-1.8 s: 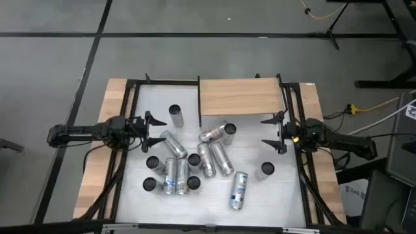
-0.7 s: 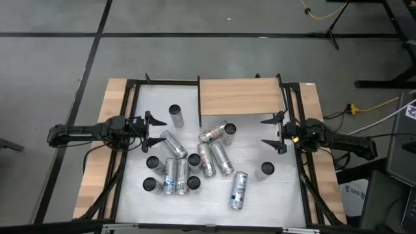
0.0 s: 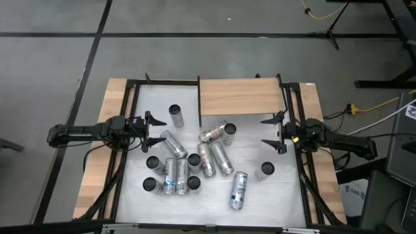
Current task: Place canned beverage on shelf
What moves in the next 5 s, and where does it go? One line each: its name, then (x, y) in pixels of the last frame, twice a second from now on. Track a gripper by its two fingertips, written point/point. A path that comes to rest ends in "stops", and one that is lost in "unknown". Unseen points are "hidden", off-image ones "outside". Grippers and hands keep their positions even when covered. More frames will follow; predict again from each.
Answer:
robot's left gripper: (168, 126)/(167, 139) (162, 115)/(161, 129) (162, 98)/(166, 109) (176, 83)/(183, 94) (186, 72)/(195, 82) (183, 74)/(193, 81) (165, 91)/(176, 96) (164, 102)/(175, 107) (169, 108)/(179, 113) (171, 108)/(181, 114) (174, 110)/(184, 117)
robot's right gripper: (261, 140)/(260, 123) (261, 140)/(260, 123) (261, 140)/(261, 123) (261, 134)/(262, 118) (264, 130)/(264, 115) stops

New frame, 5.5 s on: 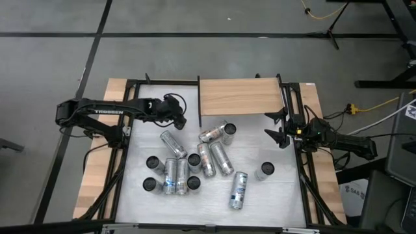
silver can with black top: (176, 116) (180, 107) (188, 81) (204, 74) (207, 77) stops
robot's left gripper: (175, 111)/(182, 116) (176, 101)/(183, 108) (180, 70)/(187, 79) (204, 64)/(209, 73) (205, 71)/(210, 78) (207, 70)/(212, 79) (206, 69)/(212, 78) (204, 66)/(210, 76) stops

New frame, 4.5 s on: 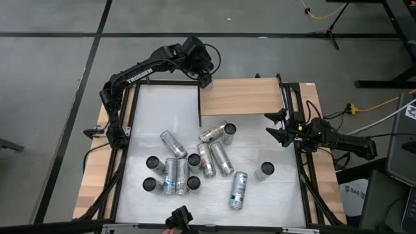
robot's left gripper: (204, 67)/(211, 78) (204, 66)/(212, 78) (203, 60)/(210, 72) (192, 60)/(199, 74) (182, 79)/(188, 94) (176, 96)/(179, 110) (178, 99)/(181, 114) stops
robot's right gripper: (266, 128)/(264, 115) (266, 128)/(264, 115) (266, 128)/(264, 115) (267, 127)/(264, 115) (274, 124)/(269, 111) (285, 117)/(279, 103) (264, 114)/(260, 99) (242, 114)/(238, 99) (226, 117)/(223, 101) (221, 134)/(225, 117) (223, 138)/(227, 122)

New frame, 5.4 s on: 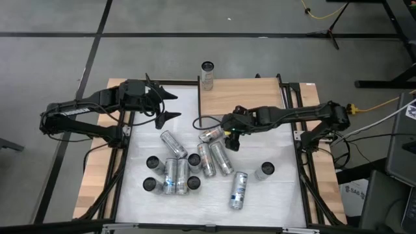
silver can with black top: (228, 134) (228, 134) (228, 134) (228, 134) (228, 134) (227, 135) (223, 135) (220, 125) (220, 104) (223, 88) (222, 90)
robot's left gripper: (178, 99)/(181, 113) (178, 99)/(181, 113) (178, 99)/(181, 113) (178, 99)/(181, 113) (178, 99)/(181, 113) (178, 99)/(181, 113) (178, 99)/(181, 113) (178, 99)/(181, 113) (180, 99)/(183, 114) (196, 94)/(201, 108) (207, 93)/(213, 107)
robot's right gripper: (224, 138)/(229, 121) (224, 139)/(229, 123) (226, 141)/(230, 125) (226, 141)/(230, 125) (226, 138)/(230, 127) (226, 140)/(229, 129) (223, 137)/(226, 126) (218, 124)/(221, 113) (220, 101)/(224, 90) (223, 89)/(228, 78) (223, 90)/(227, 80)

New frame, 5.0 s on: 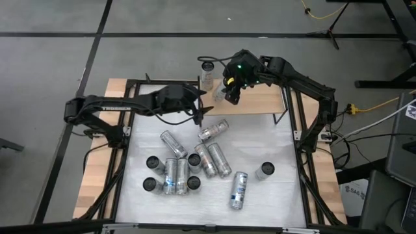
silver can with black top: (222, 90) (220, 93) (218, 95) (216, 98) (215, 98) (214, 95) (212, 90) (210, 85) (207, 87) (209, 89) (209, 89)
robot's left gripper: (207, 93)/(213, 107) (214, 89)/(220, 103) (214, 89)/(221, 103) (215, 91)/(221, 104) (216, 93)/(220, 102) (215, 91)/(220, 101) (213, 85)/(218, 93) (211, 81)/(216, 89) (207, 82)/(211, 90) (210, 84)/(214, 92) (210, 85)/(214, 93)
robot's right gripper: (223, 90)/(227, 80) (223, 94)/(227, 84) (220, 97)/(224, 87) (216, 101)/(219, 90) (216, 102)/(219, 89) (218, 98)/(222, 83) (229, 86)/(235, 72) (230, 85)/(237, 72) (221, 80)/(228, 67) (219, 82)/(227, 69) (219, 83)/(226, 71)

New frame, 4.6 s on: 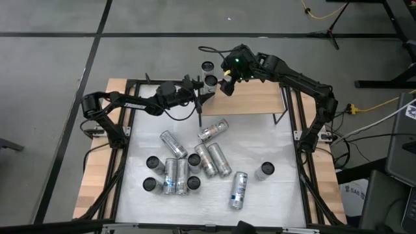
robot's left gripper: (210, 84)/(214, 92) (210, 84)/(214, 94) (210, 84)/(214, 94) (210, 84)/(214, 94) (209, 83)/(214, 94) (210, 85)/(215, 96) (208, 86)/(213, 97) (200, 90)/(205, 101) (189, 98)/(193, 110) (188, 117)/(191, 127) (181, 128)/(187, 135)
robot's right gripper: (219, 82)/(227, 69) (219, 83)/(226, 71) (218, 83)/(225, 71) (218, 83)/(225, 71) (219, 83)/(226, 71) (221, 85)/(228, 73) (227, 83)/(234, 71) (231, 86)/(238, 72) (229, 109)/(233, 93) (227, 128)/(230, 112) (229, 144)/(232, 128)

